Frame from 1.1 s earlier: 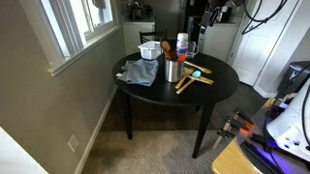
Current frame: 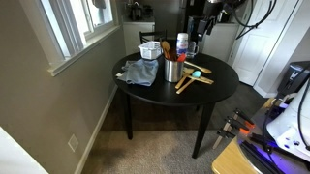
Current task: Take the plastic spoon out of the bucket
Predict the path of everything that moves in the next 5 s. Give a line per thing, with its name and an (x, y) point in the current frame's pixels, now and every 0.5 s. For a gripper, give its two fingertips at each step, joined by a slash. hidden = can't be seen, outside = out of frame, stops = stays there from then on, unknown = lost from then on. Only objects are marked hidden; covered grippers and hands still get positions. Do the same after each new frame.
red-handled plastic spoon: (176, 66) (176, 66) (176, 66) (176, 66) (176, 66) (176, 66) (176, 66) (176, 65) (174, 54) (171, 44) (166, 40)
stainless steel bucket: (174, 70) (174, 70) (174, 70) (174, 70) (174, 70) (174, 70) (174, 70) (173, 70) (173, 70) (172, 69) (168, 68)
brown wooden spoon: (170, 58) (170, 58) (170, 58) (170, 58) (170, 58) (170, 58) (170, 58) (170, 59) (170, 59) (166, 58) (160, 58)
gripper: (208, 35)/(200, 41) (201, 48)/(192, 51) (194, 51)/(185, 53) (190, 55)/(181, 57) (188, 57)/(178, 58) (183, 58)/(177, 59) (181, 58)/(179, 59) (181, 57)/(180, 57) (181, 45)/(179, 45) (176, 32)/(175, 32) (172, 29)/(170, 28)

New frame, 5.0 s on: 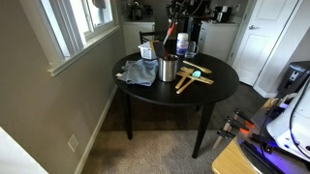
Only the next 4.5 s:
red-handled plastic spoon: (166, 40) (165, 38) (167, 36) (175, 35) (190, 45) (195, 58) (195, 60) (194, 63) (193, 69) (193, 71)
gripper: (172, 29)/(170, 28) (171, 26)/(169, 25) (173, 18)/(171, 18) (181, 13)/(179, 13) (196, 31)/(194, 30) (198, 47)/(196, 47) (195, 48)/(193, 48) (195, 55)/(193, 56) (197, 61)/(191, 62) (198, 55)/(186, 59)

